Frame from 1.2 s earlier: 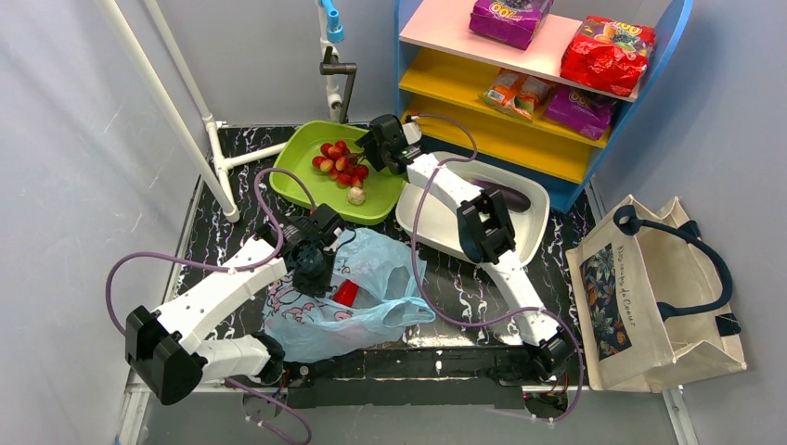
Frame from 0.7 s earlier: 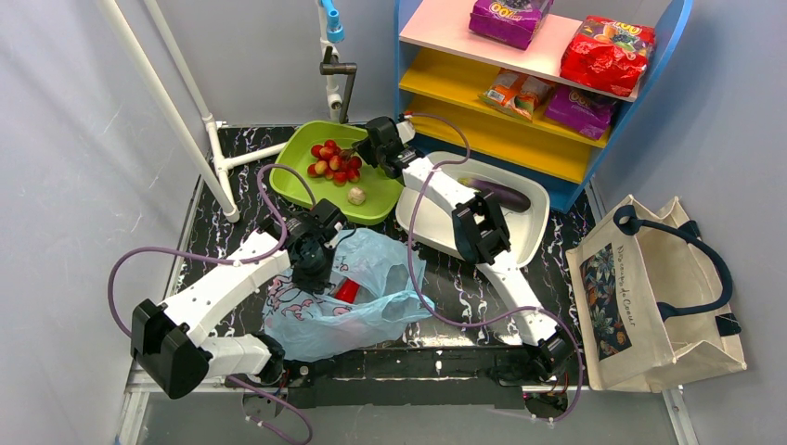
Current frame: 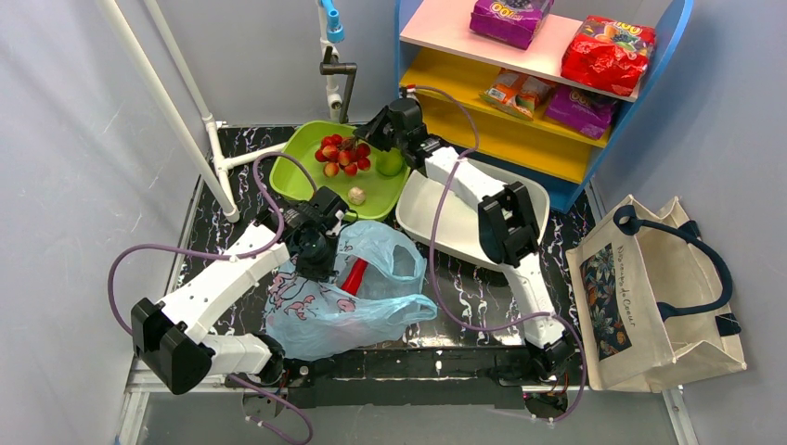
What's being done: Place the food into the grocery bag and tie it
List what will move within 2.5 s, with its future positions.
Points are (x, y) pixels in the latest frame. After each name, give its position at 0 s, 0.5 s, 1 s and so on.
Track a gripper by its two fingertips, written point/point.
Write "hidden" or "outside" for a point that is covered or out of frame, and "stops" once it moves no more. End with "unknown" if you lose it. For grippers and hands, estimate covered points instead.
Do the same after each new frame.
bunch of red fruit: (343, 155) (354, 120) (397, 150) (436, 195) (413, 243) (400, 260)
robot's left gripper: (326, 280)/(326, 280) (330, 275)/(330, 275) (335, 266)/(335, 266) (347, 252)/(347, 252) (353, 242)/(353, 242) (353, 242)/(353, 242)
robot's right gripper: (357, 129)/(357, 130) (372, 81)/(373, 81) (423, 120)/(423, 120) (465, 174)/(465, 174) (431, 222)/(431, 222) (414, 224)/(415, 224)

